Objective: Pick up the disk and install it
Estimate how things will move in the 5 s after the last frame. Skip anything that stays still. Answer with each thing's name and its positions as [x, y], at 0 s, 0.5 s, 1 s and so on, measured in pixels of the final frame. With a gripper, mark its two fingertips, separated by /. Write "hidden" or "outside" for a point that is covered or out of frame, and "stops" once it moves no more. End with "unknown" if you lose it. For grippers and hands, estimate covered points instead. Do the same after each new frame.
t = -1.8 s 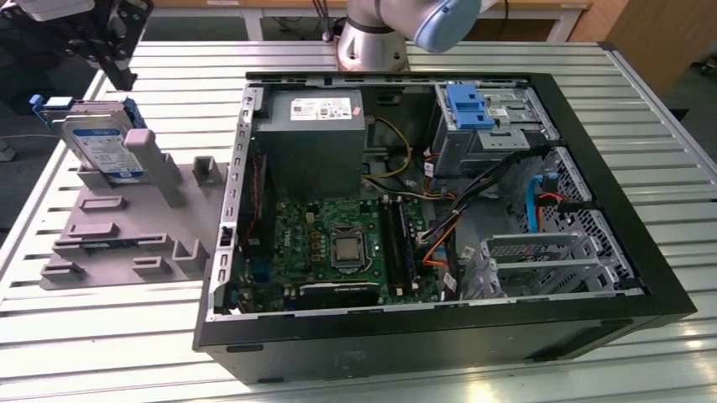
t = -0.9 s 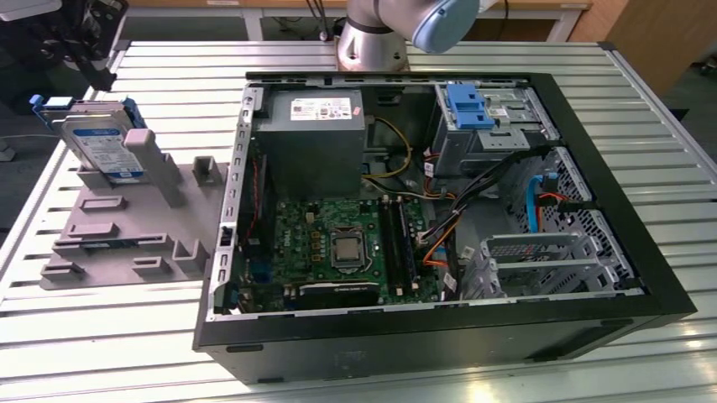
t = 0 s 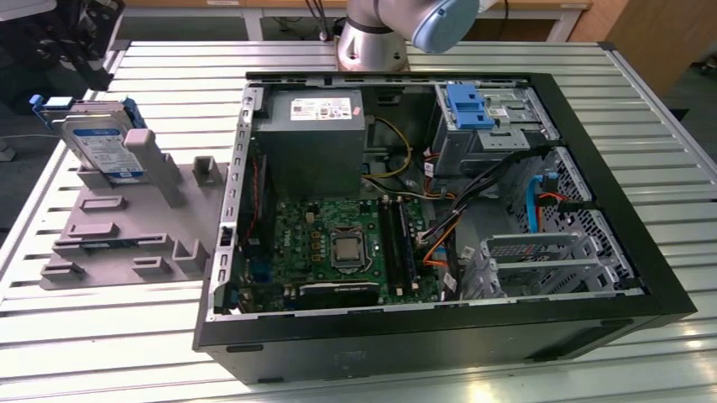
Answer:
black robot gripper: [97, 90]/[105, 85] [97, 88]/[105, 83] [86, 87]/[94, 83] [68, 87]/[76, 83] [53, 87]/[61, 83] [47, 86]/[55, 82] [44, 86]/[51, 82] [40, 87]/[48, 83] stops

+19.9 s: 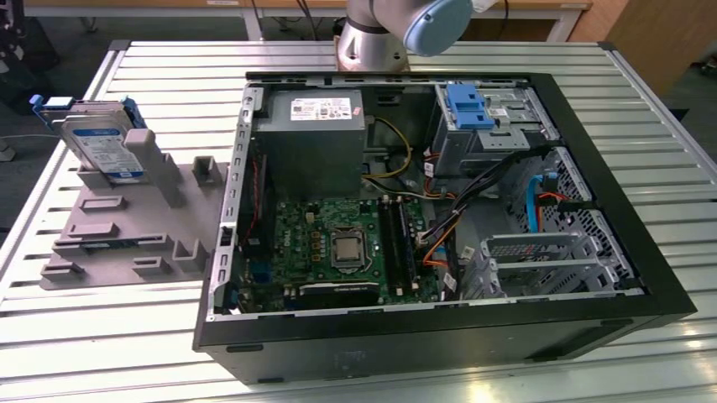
black robot gripper: [38, 94]/[46, 90] [38, 95]/[47, 90] [37, 96]/[48, 88] [36, 98]/[50, 85] [34, 99]/[52, 82] [32, 101]/[54, 79] [32, 103]/[56, 78] [33, 104]/[57, 79] [34, 105]/[57, 81] [35, 107]/[59, 82] [38, 111]/[61, 86]

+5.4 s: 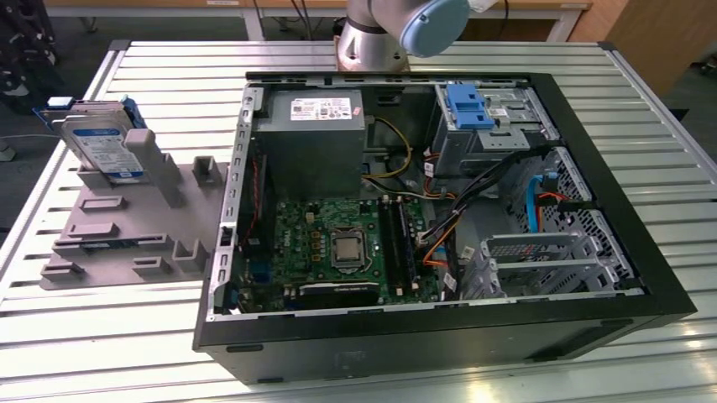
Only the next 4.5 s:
black robot gripper: [40, 113]/[63, 88] [41, 114]/[64, 89] [43, 116]/[65, 91] [46, 119]/[68, 95] [48, 122]/[70, 97] [50, 124]/[72, 99] [52, 125]/[73, 101] [54, 127]/[75, 102] [56, 129]/[77, 104] [58, 131]/[80, 106]

